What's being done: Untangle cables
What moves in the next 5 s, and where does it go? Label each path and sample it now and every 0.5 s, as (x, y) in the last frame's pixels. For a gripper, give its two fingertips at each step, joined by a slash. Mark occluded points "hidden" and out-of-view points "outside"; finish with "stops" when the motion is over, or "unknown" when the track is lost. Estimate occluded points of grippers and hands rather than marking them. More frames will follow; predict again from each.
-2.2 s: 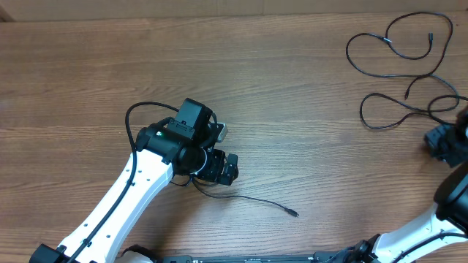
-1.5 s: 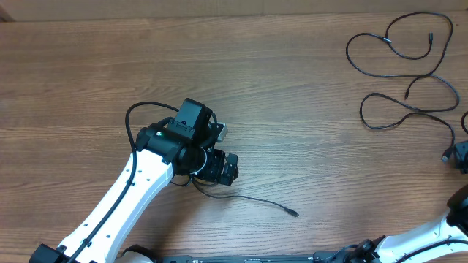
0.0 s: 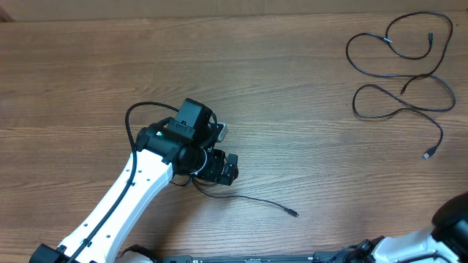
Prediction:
robot's left gripper: (203, 168)/(236, 175) (203, 168)/(236, 175) (203, 168)/(236, 175) (205, 164)/(239, 167) (176, 176)/(212, 166) (168, 170)/(194, 155) (186, 170)/(200, 163) (192, 170)/(199, 166) (196, 173)/(203, 170) (195, 174)/(201, 170) (200, 169)/(201, 168)
robot's right gripper: outside (370, 94)/(383, 109) (284, 118)/(314, 121) (262, 122)/(293, 120) (261, 117)/(291, 115) stops

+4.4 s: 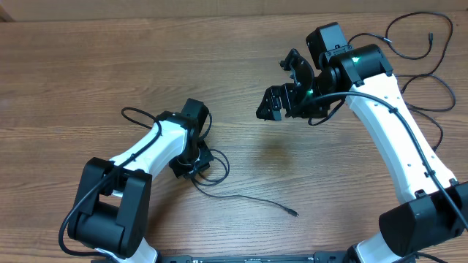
short black cable: (222, 180) (225, 177) (228, 174) (223, 162) (215, 156) (214, 160) (216, 162) (219, 163) stops
robot's left gripper: (194, 174)/(201, 171) (199, 169)/(202, 168) (203, 174)/(203, 174) (202, 138)/(202, 138) (193, 143)/(193, 143) (193, 145)/(193, 145) (194, 143)/(194, 143) (200, 145)/(200, 145) stops
robot's right gripper: (260, 115)/(291, 113) (260, 115)/(291, 113) (260, 115)/(291, 113) (260, 115)/(291, 113) (260, 115)/(291, 113) (254, 109)/(282, 108) (228, 130)/(255, 127) (226, 123)/(254, 121) (229, 121)/(260, 119) (239, 117)/(271, 113) (240, 117)/(273, 113)

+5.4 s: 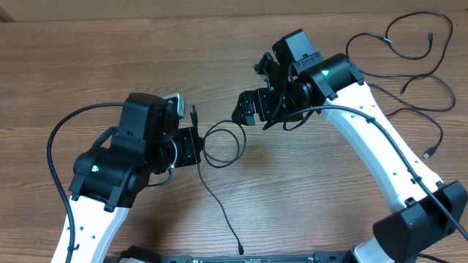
short black cable: (220, 164) (221, 163) (219, 161) (222, 161) (196, 160) (170, 159) (156, 156) (193, 145) (231, 122) (219, 137) (219, 144)
robot's left gripper: (201, 142)/(201, 142) (202, 141)/(202, 140) (200, 138)/(200, 138) (206, 136)/(206, 136) (200, 146)/(200, 146) (172, 150)/(172, 150) (141, 152)/(141, 152) (190, 130)/(190, 130) (210, 106)/(210, 106) (194, 122)/(194, 122) (219, 123)/(219, 123)
robot's right gripper: (236, 119)/(268, 116) (242, 122)/(263, 121) (236, 128)/(254, 126) (243, 131)/(245, 131) (269, 118)/(271, 118) (296, 106)/(299, 107) (311, 100)/(319, 102) (288, 99)/(305, 103) (286, 102)/(303, 107) (273, 106)/(299, 114) (267, 107)/(292, 115)

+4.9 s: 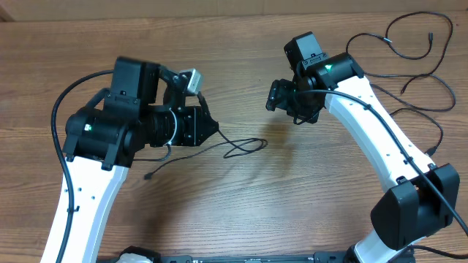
short black cable: (218, 145) (220, 139) (223, 132) (208, 119) (186, 124) (176, 126) (179, 134) (186, 147) (184, 162) (182, 168) (180, 170)
robot's left gripper: (216, 126)/(216, 126) (217, 112)/(218, 112) (214, 100)/(214, 100) (201, 93)/(201, 93) (176, 103)/(177, 103) (166, 103)/(166, 103) (187, 101)/(187, 101) (190, 106)/(190, 106) (180, 150)/(180, 150) (191, 163)/(191, 163) (176, 167)/(178, 166)
robot's right gripper: (270, 106)/(295, 114) (249, 112)/(272, 118) (249, 124)/(260, 125) (268, 133)/(270, 133) (248, 129)/(265, 131) (223, 128)/(236, 129) (210, 117)/(228, 118) (237, 115)/(267, 119) (269, 100)/(304, 110) (272, 100)/(306, 111) (265, 102)/(299, 114)

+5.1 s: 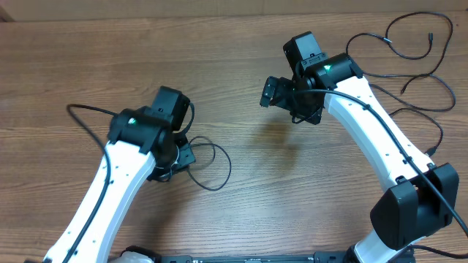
short black cable: (180, 170) (173, 169) (170, 170) (168, 171) (168, 171) (168, 171) (168, 171) (168, 171) (168, 171) (169, 171) (174, 171)
robot's left gripper: (173, 169)/(179, 166) (182, 166)/(201, 160) (160, 143)/(191, 129) (135, 146)/(171, 125) stops
robot's right gripper: (264, 103)/(298, 114) (263, 105)/(297, 116) (238, 132)/(270, 138) (226, 154)/(244, 156) (223, 157)/(239, 158) (225, 158)/(242, 159) (224, 160)/(246, 161) (222, 159)/(248, 161) (218, 159)/(251, 161) (221, 158)/(247, 159) (229, 158)/(244, 159)

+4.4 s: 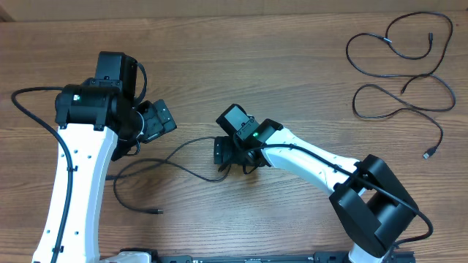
short black cable: (168, 171) (173, 171) (177, 170) (204, 162) (264, 143) (321, 131) (362, 151) (371, 172) stops
robot's right gripper: (218, 156)/(246, 158) (228, 159)/(244, 159) (237, 161)/(240, 162) (268, 155)/(268, 155) (335, 120)/(335, 120) (391, 131)/(391, 131) (463, 158)/(465, 161) (442, 139)/(457, 165) (340, 120)/(367, 138) (299, 133)/(316, 140) (293, 140)/(307, 145)

